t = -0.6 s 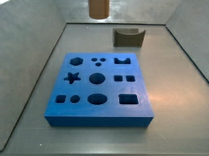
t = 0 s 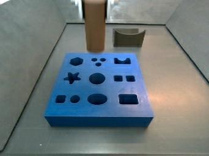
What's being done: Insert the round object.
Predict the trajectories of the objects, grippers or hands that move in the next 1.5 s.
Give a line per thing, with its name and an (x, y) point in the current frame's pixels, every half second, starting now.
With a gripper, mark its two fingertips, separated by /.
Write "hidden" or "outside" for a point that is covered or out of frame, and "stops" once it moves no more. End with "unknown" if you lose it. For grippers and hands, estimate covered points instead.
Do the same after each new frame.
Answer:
brown cylinder peg: (95, 25) (96, 49) (97, 64) (97, 73)
robot gripper: (84, 19)/(106, 19) (86, 45)/(107, 45) (87, 63)/(106, 64) (88, 76)/(105, 77)

